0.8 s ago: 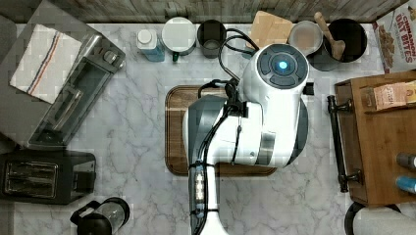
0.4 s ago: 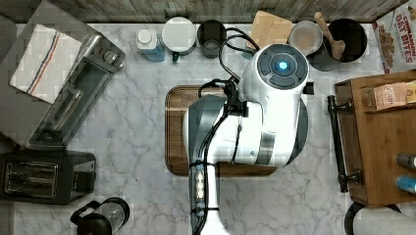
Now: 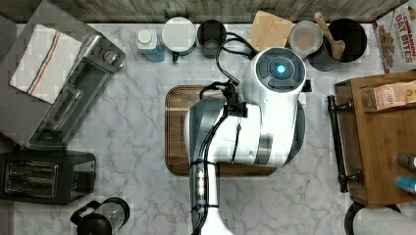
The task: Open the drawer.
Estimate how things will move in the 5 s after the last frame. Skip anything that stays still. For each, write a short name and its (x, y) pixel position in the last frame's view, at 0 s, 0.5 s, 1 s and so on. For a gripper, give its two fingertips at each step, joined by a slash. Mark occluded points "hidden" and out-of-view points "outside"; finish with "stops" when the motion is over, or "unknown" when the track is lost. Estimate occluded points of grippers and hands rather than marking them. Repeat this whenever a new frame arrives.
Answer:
wooden drawer with black handle: (386, 140) (386, 140) (386, 140) (386, 140) (386, 140) (386, 140) (386, 140) (386, 140) (386, 140) (376, 142) (357, 145)
gripper: (261, 117)/(234, 97) (269, 124)/(238, 120) (303, 126)/(273, 127) (349, 136)/(317, 137) (361, 138)/(330, 140) (347, 140)/(319, 142) (349, 135)/(321, 136) (343, 140)/(316, 140) (340, 141)/(313, 141) (331, 144)/(306, 150) (309, 146)/(284, 151)

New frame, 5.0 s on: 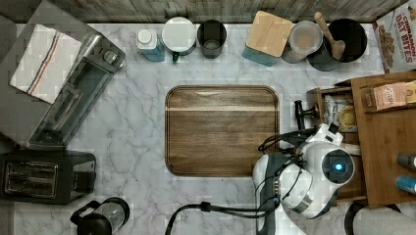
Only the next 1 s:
wooden drawer with black handle: (357, 145) (344, 147) (332, 149)
gripper: (309, 146)/(284, 151) (282, 147)/(256, 150) (278, 150)/(252, 152)

